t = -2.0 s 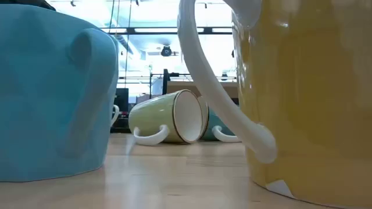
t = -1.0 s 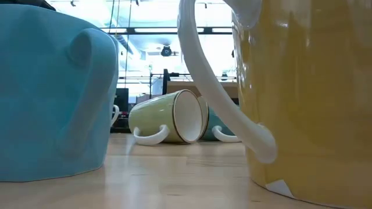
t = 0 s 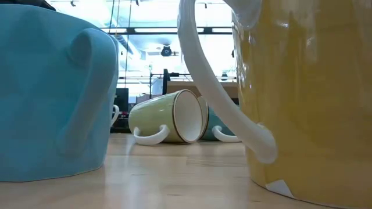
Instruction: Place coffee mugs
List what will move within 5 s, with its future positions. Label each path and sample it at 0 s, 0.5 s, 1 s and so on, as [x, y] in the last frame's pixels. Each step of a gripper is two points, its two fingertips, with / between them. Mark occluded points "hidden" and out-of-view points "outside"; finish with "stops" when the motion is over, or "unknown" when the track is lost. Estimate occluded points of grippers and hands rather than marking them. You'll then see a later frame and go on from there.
right gripper: outside outside outside outside outside outside outside outside [244, 132]/[241, 114] [221, 143]/[224, 123] [216, 143]/[220, 128]

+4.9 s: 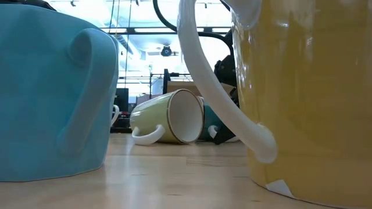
dark teal mug with white handle: [217, 120] [215, 119] [211, 114] [208, 109] [205, 65] [197, 20] [196, 17] [193, 26] [190, 35] [187, 44] [186, 54]
light green mug with white handle: [167, 118] [168, 117] [158, 117] [148, 116] [141, 116] stops
right gripper: [216, 143]/[220, 127] [216, 143]/[220, 133] [216, 121]/[219, 118] [216, 99]/[219, 103] [217, 50]/[221, 53] [206, 0]/[213, 2] [202, 1]/[206, 5] [198, 8]/[201, 13] [193, 15]/[196, 21] [190, 23]/[192, 30] [191, 38]/[193, 44]

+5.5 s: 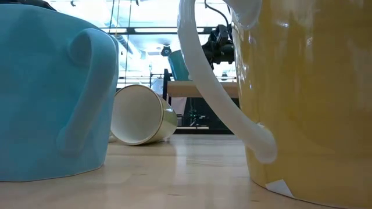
right gripper: [192, 53]/[195, 59] [192, 53]/[195, 59] [192, 53]/[195, 59] [192, 52]/[196, 61] [192, 51]/[197, 62] [192, 52]/[198, 64] [192, 52]/[198, 64] [192, 45]/[203, 54] [201, 19]/[200, 30] [202, 3]/[197, 8] [199, 0]/[195, 0]

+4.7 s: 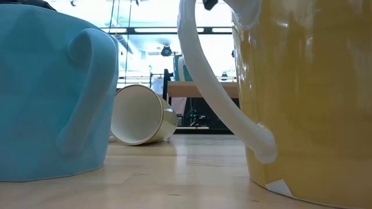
light green mug with white handle: [142, 116] [142, 116] [142, 116] [142, 116] [142, 116] [142, 116] [143, 116] [144, 115] [146, 113] [153, 110] [164, 102]
left gripper: outside [88, 21]/[92, 33] [89, 9]/[98, 19] [83, 6]/[108, 23] [130, 14]/[127, 19] [140, 51]/[143, 47] [136, 90]/[148, 81] [140, 101]/[148, 90] [143, 98]/[148, 89] [150, 91]/[151, 82] [153, 78]/[159, 68]
right gripper: [201, 0]/[196, 0] [198, 0]/[194, 0] [196, 12]/[201, 7] [201, 24]/[203, 10] [201, 24]/[203, 10] [201, 24]/[203, 10] [201, 24]/[203, 10] [201, 24]/[203, 10] [201, 24]/[203, 10] [201, 24]/[203, 10] [205, 12]/[210, 4]

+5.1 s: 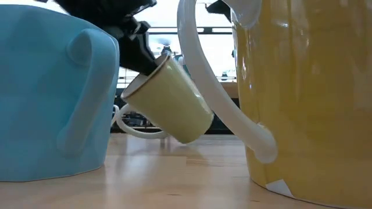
light green mug with white handle: [166, 100] [189, 73] [196, 43] [189, 39] [185, 44] [183, 50] [184, 57] stops
left gripper: [154, 75]/[161, 66] [172, 52]/[179, 43] [184, 35]/[190, 27] [176, 34]/[183, 28] [169, 36]/[176, 30] [167, 41]/[174, 36] [168, 47]/[175, 43] [169, 49]/[176, 44] [170, 49]/[177, 44] [171, 48]/[179, 43] [173, 48]/[181, 43]
right gripper: [206, 9]/[212, 3] outside outside [222, 25]/[223, 18] [207, 49]/[208, 44] [202, 63]/[202, 58] [204, 69]/[203, 63] stops

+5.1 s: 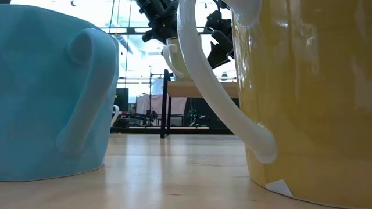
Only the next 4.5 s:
left gripper: [173, 48]/[182, 42] [174, 48]/[188, 42] [174, 46]/[189, 41] [174, 44]/[189, 39] [174, 42]/[188, 38] [172, 41]/[185, 38] [157, 17]/[165, 11] [144, 14]/[146, 2] [139, 26]/[136, 12] [139, 31]/[136, 17]
right gripper: [204, 71]/[203, 64] [204, 71]/[203, 64] [202, 70]/[201, 63] [202, 70]/[201, 63] [202, 70]/[201, 63] [202, 65]/[201, 60] [210, 36]/[210, 27] outside outside outside

